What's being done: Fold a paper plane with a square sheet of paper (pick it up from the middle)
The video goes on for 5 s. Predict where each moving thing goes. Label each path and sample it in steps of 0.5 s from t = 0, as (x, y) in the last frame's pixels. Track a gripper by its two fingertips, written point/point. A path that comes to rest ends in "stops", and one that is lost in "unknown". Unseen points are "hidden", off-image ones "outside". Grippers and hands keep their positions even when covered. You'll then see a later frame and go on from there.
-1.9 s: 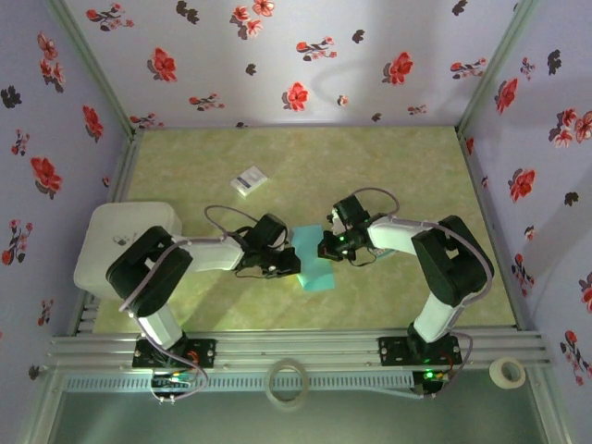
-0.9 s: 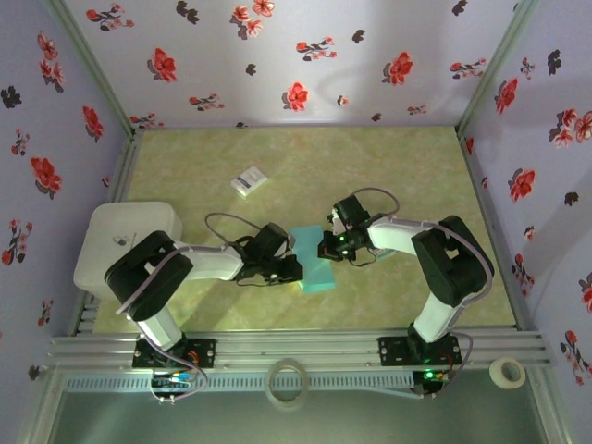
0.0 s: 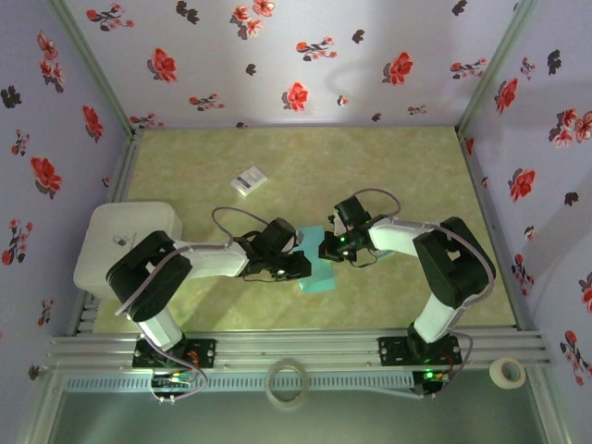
robot's left gripper: (309, 274)/(311, 273) (307, 281)/(310, 280) (306, 290)/(308, 290) (303, 298)/(306, 298) (296, 261)/(299, 260) (302, 233)/(305, 232) stops
robot's right gripper: (322, 257)/(322, 257) (322, 257)/(322, 257) (322, 257)/(322, 257) (322, 257)/(322, 257) (319, 249)/(322, 250) (335, 262)/(343, 267) (329, 268)/(339, 274) (326, 274)/(338, 281) (326, 277)/(336, 283) (325, 280)/(335, 286) (316, 262)/(325, 268)

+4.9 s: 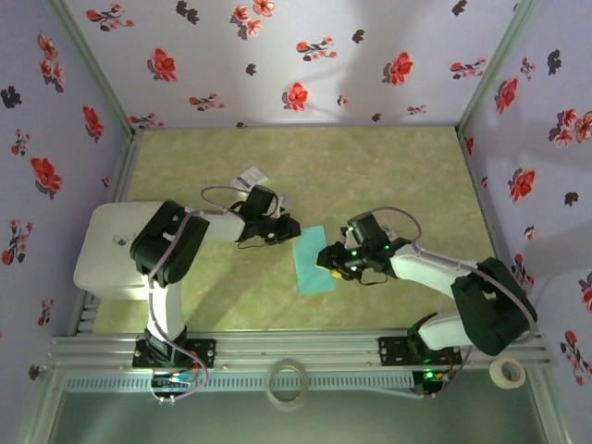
robot's left gripper: (298, 235)/(301, 234) (298, 235)/(301, 234) (298, 235)/(301, 234) (298, 235)/(301, 234) (295, 233)/(304, 229) (287, 232)/(293, 231) (293, 243)/(298, 244) (314, 270)/(326, 284) (324, 265)/(336, 283) (324, 267)/(334, 283) (323, 270)/(329, 278)
robot's right gripper: (318, 264)/(328, 270) (317, 257)/(326, 264) (320, 260)/(330, 267) (317, 250)/(324, 255) (321, 252)/(322, 253) stops

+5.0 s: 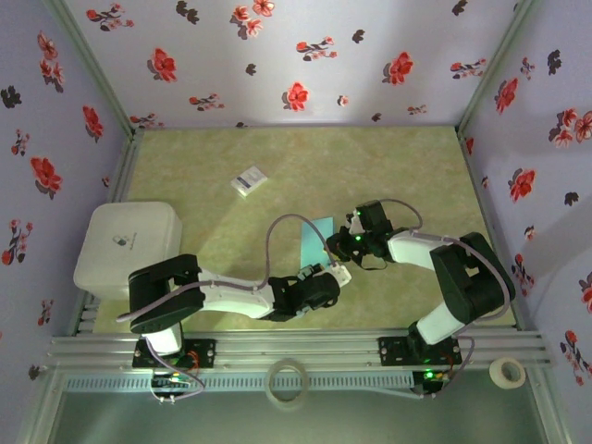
robot's left gripper: (323, 270)/(329, 278) (326, 274)/(326, 274) (320, 267)/(320, 267) (324, 267)/(324, 267) (323, 265)/(323, 265) (324, 263)/(324, 263) (321, 266)/(324, 267) (321, 265)/(324, 266) (323, 264)/(323, 264) (314, 261)/(314, 261) (312, 255)/(312, 255)
robot's right gripper: (324, 249)/(326, 251) (324, 249)/(327, 252) (341, 239)/(348, 244) (333, 271)/(333, 271) (335, 277)/(336, 277) (334, 267)/(334, 268) (331, 267)/(331, 267) (331, 267)/(331, 267) (334, 273)/(334, 273) stops

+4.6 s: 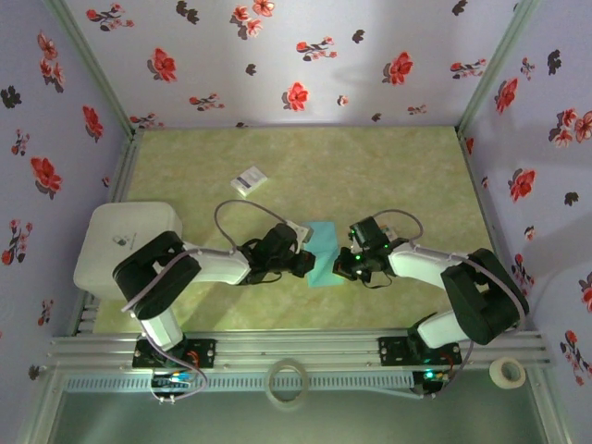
robot's right gripper: (336, 272)/(336, 272) (336, 272)/(336, 272) (335, 272)/(336, 272) (331, 268)/(334, 269) (332, 273)/(332, 274) (332, 273)/(333, 273) (332, 273)/(333, 273) (332, 273)/(333, 273) (332, 273)/(333, 273) (332, 273)/(333, 273) (327, 263)/(328, 263)

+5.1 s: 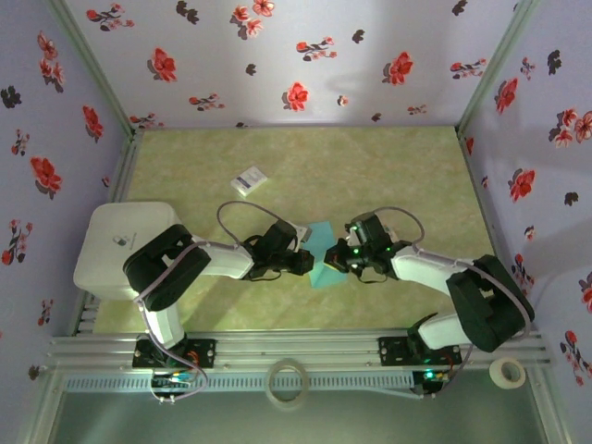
robot's left gripper: (313, 263)/(314, 263) (313, 263)/(314, 263) (313, 263)/(313, 263) (313, 263)/(313, 263) (313, 263)/(313, 263) (312, 262)/(313, 263) (313, 263)/(313, 263) (313, 262)/(313, 263) (312, 262)/(314, 263) (304, 250)/(311, 251) (325, 263)/(325, 263)
robot's right gripper: (324, 261)/(325, 261) (316, 261)/(317, 261) (321, 267)/(321, 267) (326, 254)/(326, 254) (329, 257)/(330, 258) (332, 252)/(332, 252) (337, 246)/(338, 247) (326, 249)/(327, 249) (328, 259)/(328, 259) stops

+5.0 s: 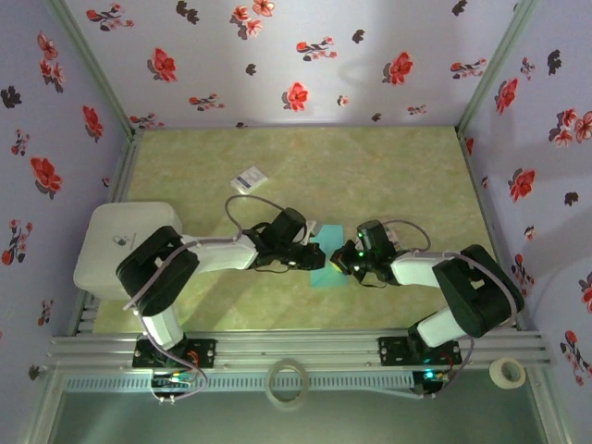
robot's left gripper: (325, 264)/(326, 264) (329, 273)/(330, 273) (325, 278)/(326, 278) (315, 286)/(316, 286) (313, 285)/(315, 286) (322, 273)/(323, 273) stops
robot's right gripper: (331, 260)/(332, 261) (331, 260)/(332, 261) (331, 261)/(332, 261) (331, 261)/(332, 261) (331, 261)/(332, 261) (331, 261)/(332, 261) (325, 256)/(326, 256) (328, 265)/(329, 266) (339, 256)/(340, 257) (347, 245)/(347, 245) (333, 261)/(333, 261)

